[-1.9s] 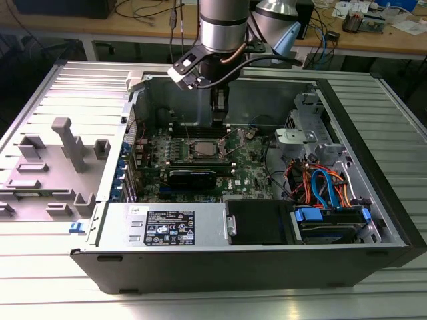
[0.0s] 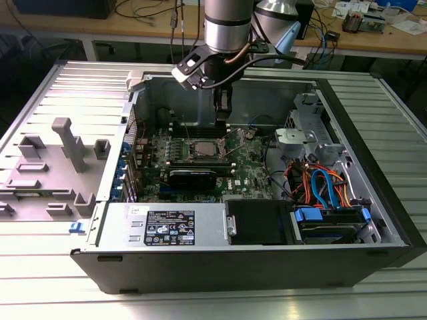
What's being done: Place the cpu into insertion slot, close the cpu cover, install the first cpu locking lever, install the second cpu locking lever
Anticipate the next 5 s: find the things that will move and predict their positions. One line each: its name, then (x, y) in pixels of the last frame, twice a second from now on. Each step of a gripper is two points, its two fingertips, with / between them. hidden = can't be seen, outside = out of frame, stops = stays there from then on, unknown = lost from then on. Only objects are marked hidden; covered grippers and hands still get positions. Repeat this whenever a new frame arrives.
gripper: (220, 127)/(220, 126) (221, 127)/(221, 126) (221, 127)/(221, 126) (222, 127)/(222, 126) (223, 127)/(223, 126) (225, 127)/(225, 126) (226, 127)/(226, 127) (228, 127)/(228, 127) stops

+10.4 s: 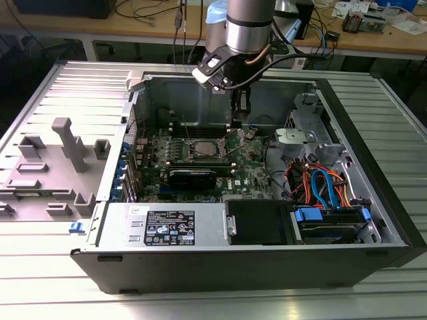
gripper: (236, 127)/(236, 127) (237, 127)/(237, 127) (238, 127)/(238, 127) (239, 127)/(239, 127) (240, 127)/(240, 127) (240, 127)/(240, 127) (241, 127)/(241, 127) (241, 127)/(241, 127) (241, 127)/(241, 127) (244, 127)/(244, 127) (247, 128)/(247, 127)

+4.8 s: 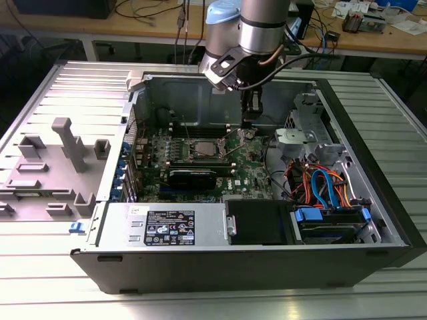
gripper: (245, 127)/(245, 127) (249, 128)/(249, 128) (251, 130)/(251, 130) (251, 133)/(251, 132) (250, 134)/(250, 134) (250, 136)/(250, 136) (249, 136)/(249, 136) (249, 136)/(249, 136) (249, 137)/(249, 137) (248, 138)/(248, 138) (243, 138)/(243, 138)

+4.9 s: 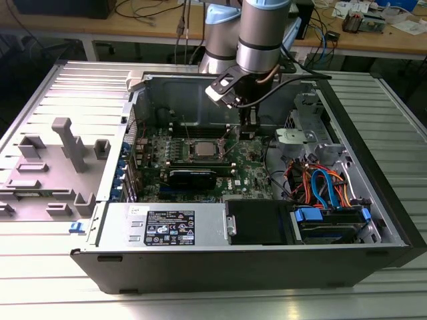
gripper: (244, 138)/(244, 138) (242, 138)/(242, 138) (242, 138)/(242, 138) (242, 138)/(242, 138) (239, 138)/(239, 138) (237, 138)/(237, 138) (236, 138)/(236, 138) (234, 138)/(234, 137) stops

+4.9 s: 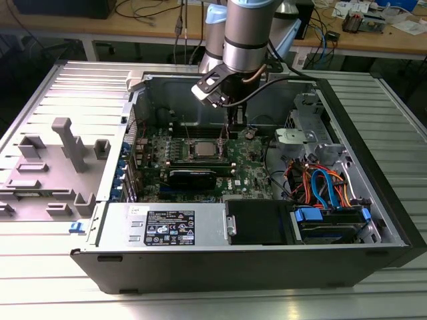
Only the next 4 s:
metal CPU socket cover: (224, 139) (223, 139) (216, 142) (206, 149) stops
gripper: (232, 138)/(232, 137) (230, 138)/(230, 137) (228, 138)/(228, 137) (225, 138)/(225, 137) (222, 138)/(222, 137) (220, 138)/(220, 138) (219, 141)/(219, 140) (215, 141)/(215, 141) (210, 141)/(210, 140)

